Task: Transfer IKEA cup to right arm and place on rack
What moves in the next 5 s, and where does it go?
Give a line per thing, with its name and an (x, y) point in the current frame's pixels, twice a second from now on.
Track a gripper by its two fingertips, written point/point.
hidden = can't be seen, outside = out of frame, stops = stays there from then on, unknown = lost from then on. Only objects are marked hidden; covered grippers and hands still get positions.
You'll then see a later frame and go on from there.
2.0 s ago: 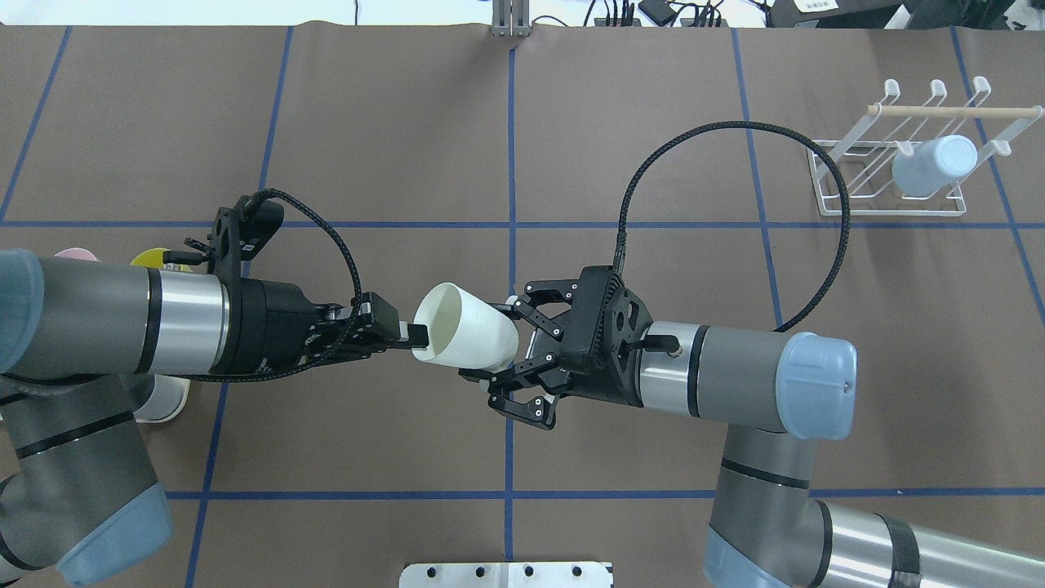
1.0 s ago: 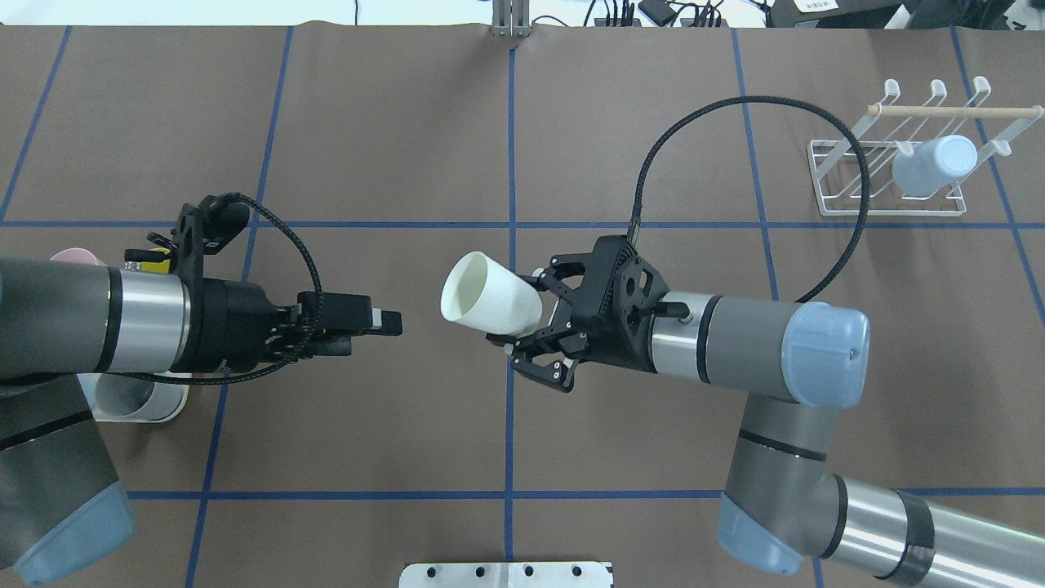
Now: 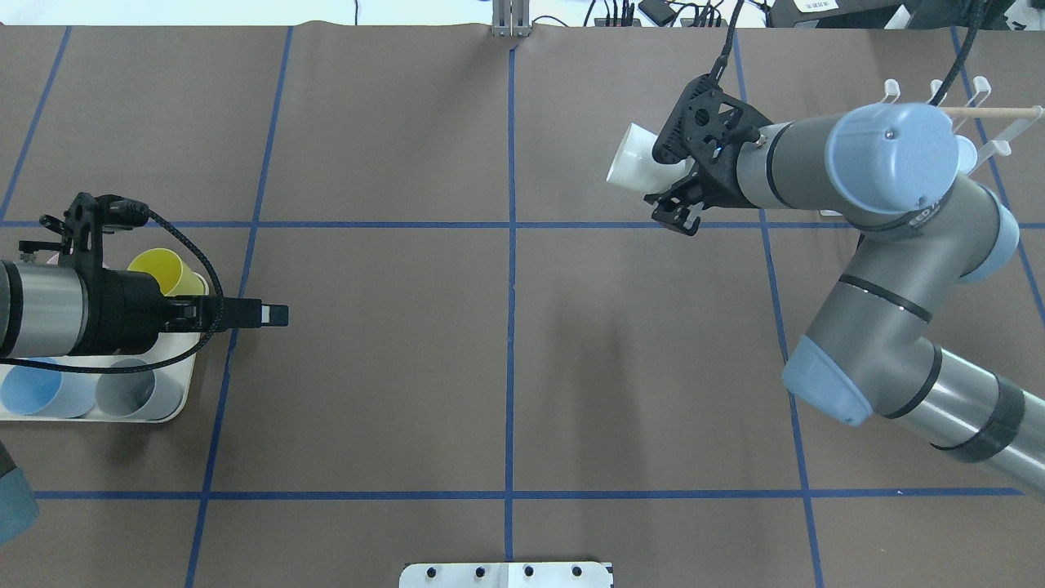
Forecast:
white cup: (647, 162) (767, 104) (866, 58) (916, 38) (951, 30) (953, 49) (952, 66) (948, 77) (945, 83) (939, 89) (931, 96)
robot's right gripper: (647, 201)/(671, 157) (777, 130)/(782, 78) (924, 50)/(903, 2) (1008, 16)/outside (1002, 25)/outside (998, 47)/(968, 11) (998, 62)/(968, 27) (994, 71)/(963, 37) (991, 76)/(960, 43) (990, 75)/(959, 42) (994, 80)/(952, 33)

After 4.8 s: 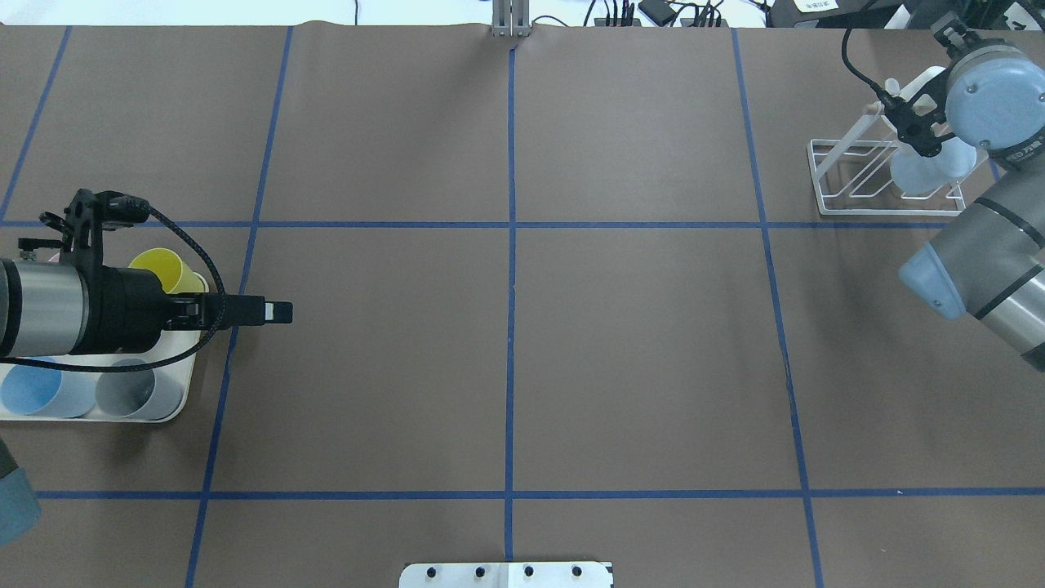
robot's left gripper: (243, 314)/(289, 313) (233, 315)/(280, 315) (89, 281)/(139, 295) outside/(15, 291) outside/(30, 283) (11, 241)/(64, 258) (18, 245)/(60, 257) (25, 251)/(57, 259) (37, 254)/(59, 260) (49, 263)/(67, 269) (57, 269)/(58, 270)
robot's right gripper: (996, 81)/(953, 35) (984, 72)/(944, 23) (933, 107)/(920, 41) (843, 187)/(862, 118) (737, 251)/(772, 189) (682, 273)/(720, 213) stops

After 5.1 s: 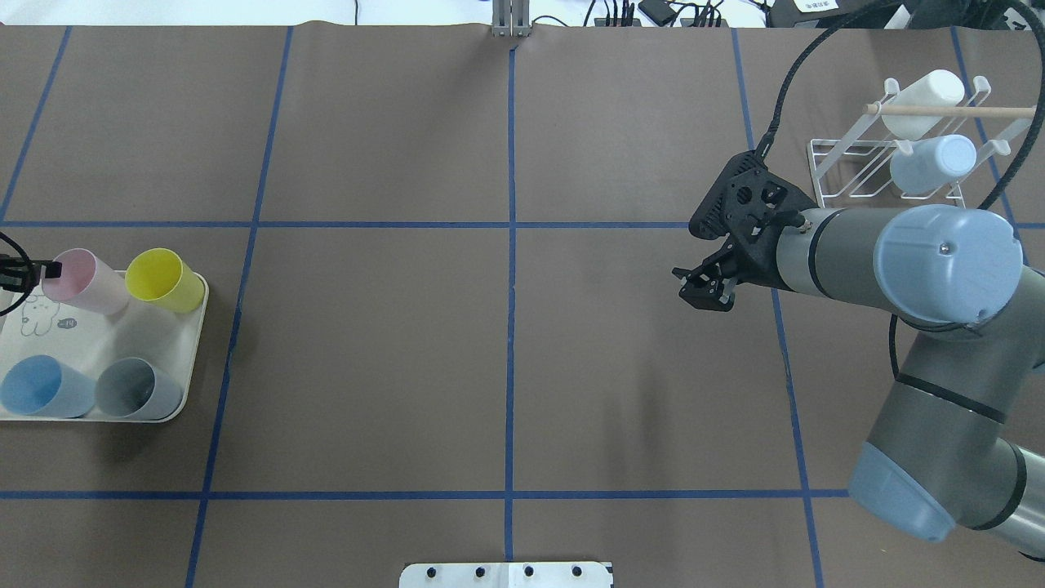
pink cup: (85, 281) (56, 246) (65, 218) (157, 225) (269, 251) (373, 281) (407, 314) (423, 340) stops
robot's left gripper: (56, 269)/(57, 269) (23, 236)/(24, 236) (14, 206)/(15, 207) (111, 216)/(112, 215) (268, 243)/(269, 243) (343, 280)/(343, 279) (373, 315)/(374, 314) (386, 338)/(387, 338) stops
robot's right gripper: (678, 273)/(716, 213) (652, 281)/(689, 221) (582, 325)/(615, 263) (522, 374)/(552, 308) (467, 397)/(499, 328) (445, 409)/(479, 336) (438, 412)/(473, 338) stops

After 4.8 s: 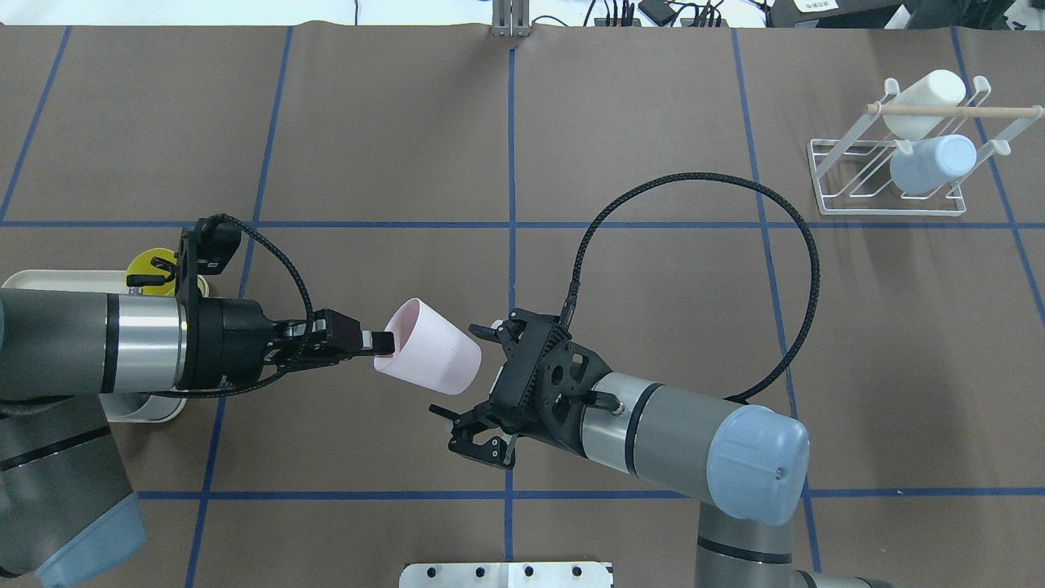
pink cup: (428, 346) (428, 346) (428, 346) (428, 349) (432, 347) (472, 311) (539, 244) (646, 184) (771, 146) (891, 108) (950, 97)
robot's left gripper: (391, 343)/(392, 343) (391, 343)/(391, 343) (391, 343)/(392, 343) (391, 345)/(392, 345) (365, 341)/(391, 327) (285, 322)/(322, 311) (245, 315)/(283, 311) stops
robot's right gripper: (434, 408)/(470, 334) (427, 403)/(460, 335) (423, 400)/(456, 333) (423, 391)/(452, 334) (427, 388)/(455, 332) (451, 367)/(479, 314) (536, 278)/(564, 233) (636, 209)/(650, 159) (783, 168)/(784, 119) (931, 117)/(910, 73) (997, 98)/(968, 58)

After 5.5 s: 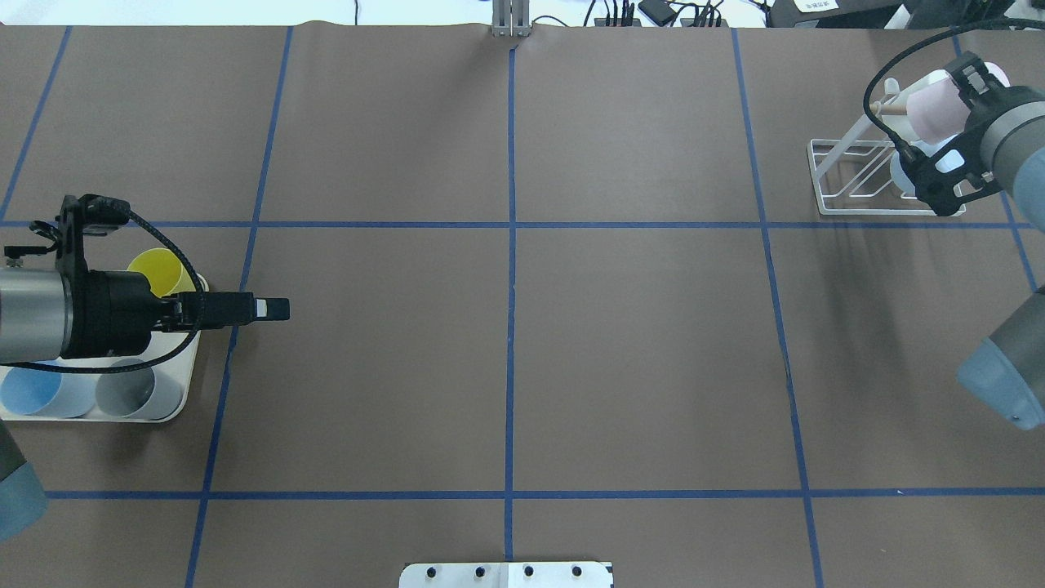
pink cup: (944, 106) (931, 119) (922, 128) (917, 133) (914, 137) (913, 139) (898, 151) (886, 162) stops
robot's left gripper: (250, 314)/(287, 310) (251, 315)/(288, 310) (250, 316)/(288, 311) (251, 316)/(288, 312) (251, 316)/(289, 312) (252, 316)/(289, 311) (252, 316)/(290, 311) (250, 315)/(287, 310) (176, 315)/(216, 317) (58, 306)/(107, 318) outside/(32, 325)
robot's right gripper: (985, 111)/(957, 72) (971, 124)/(944, 86) (963, 131)/(935, 94) (958, 136)/(930, 99) (953, 141)/(924, 105) (952, 141)/(922, 106) (952, 142)/(920, 104) (954, 147)/(916, 97) (913, 164)/(896, 102) (821, 218)/(837, 151) (716, 285)/(751, 226)

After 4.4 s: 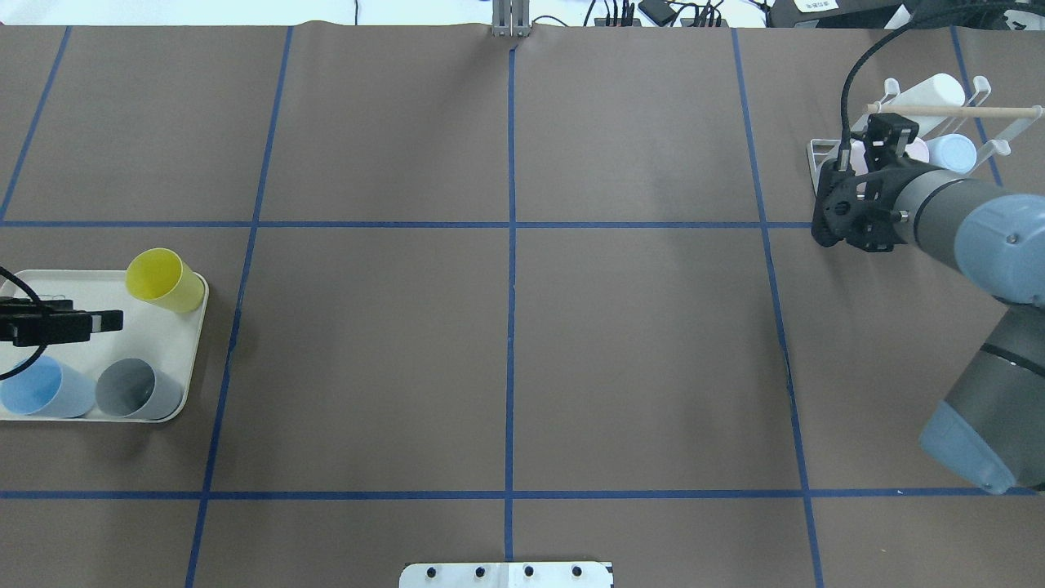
blue cup: (47, 389) (47, 389) (47, 389) (47, 389) (47, 389) (47, 376) (45, 349) (43, 322) (77, 294) (229, 275) (346, 293)
robot's left gripper: (78, 309)/(125, 320) outside/(45, 322) outside/(14, 335) outside/(21, 354) outside/(35, 371) (19, 366)/(20, 366) (10, 355)/(11, 355) outside (60, 265)/(61, 265) (200, 250)/(200, 250) (304, 281)/(305, 281)
robot's right gripper: (845, 204)/(855, 137) (735, 272)/(768, 212) (677, 319)/(714, 260) (658, 347)/(695, 284) (648, 347)/(687, 285) (649, 348)/(687, 286) (647, 349)/(685, 286) (610, 350)/(648, 286) (529, 392)/(564, 324) (459, 426)/(497, 352) (439, 425)/(477, 350)

